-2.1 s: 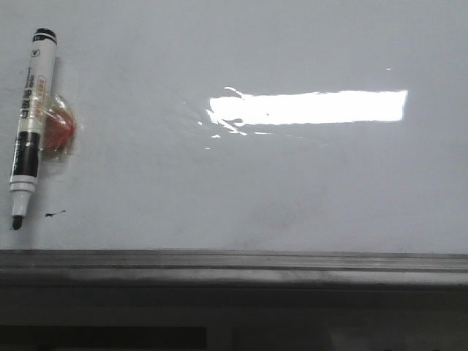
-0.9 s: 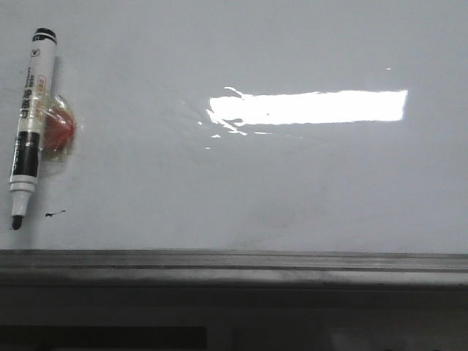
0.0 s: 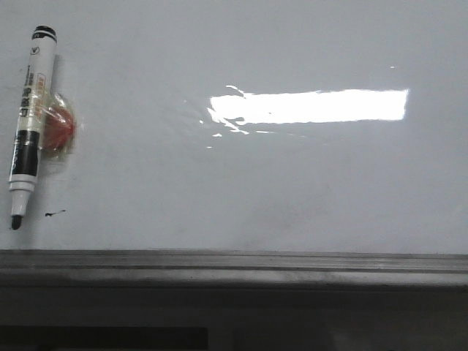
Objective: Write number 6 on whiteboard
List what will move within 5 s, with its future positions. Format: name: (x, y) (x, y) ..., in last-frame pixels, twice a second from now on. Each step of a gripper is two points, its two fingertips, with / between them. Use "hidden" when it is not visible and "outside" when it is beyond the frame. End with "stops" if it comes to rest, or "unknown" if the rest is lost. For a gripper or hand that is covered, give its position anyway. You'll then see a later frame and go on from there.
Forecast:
black-and-white marker with red magnet: (37, 124) (35, 122) (35, 122) (35, 122) (35, 122) (36, 122) (37, 122) (47, 127) (66, 126) (107, 103) (170, 104)
left gripper: outside outside outside outside outside (31, 134)/(11, 129) (65, 155)/(35, 146) (69, 166)/(42, 154) (67, 179)/(48, 161) (86, 181)/(70, 148) (143, 191)/(127, 148)

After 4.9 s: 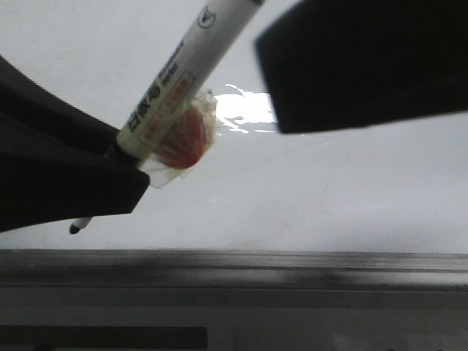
black-and-white marker with red magnet: (170, 104) (170, 105) (186, 61) (203, 17) (196, 38) (182, 88) (150, 93) (110, 93) (105, 78) (77, 126) (84, 132)
left gripper: (142, 194)/(126, 151) (148, 180)/(132, 139) outside outside outside outside outside (124, 180)/(73, 117) (121, 154)/(76, 117) (103, 169)/(43, 87) (127, 137)/(60, 162)
right gripper: (268, 88)/(322, 91) (85, 59)/(212, 62) outside outside (180, 16)/(215, 23) (168, 47)/(207, 53) (125, 49)/(177, 53) (67, 41)/(133, 44) (61, 31)/(129, 37) (39, 41)/(151, 50) (44, 44)/(158, 56)

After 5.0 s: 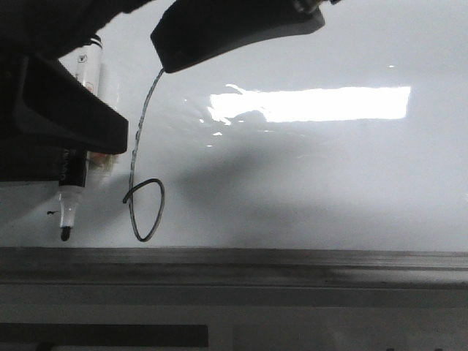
right gripper: (44, 44)/(158, 56) outside (466, 62)/(467, 73) outside outside outside outside outside outside outside outside

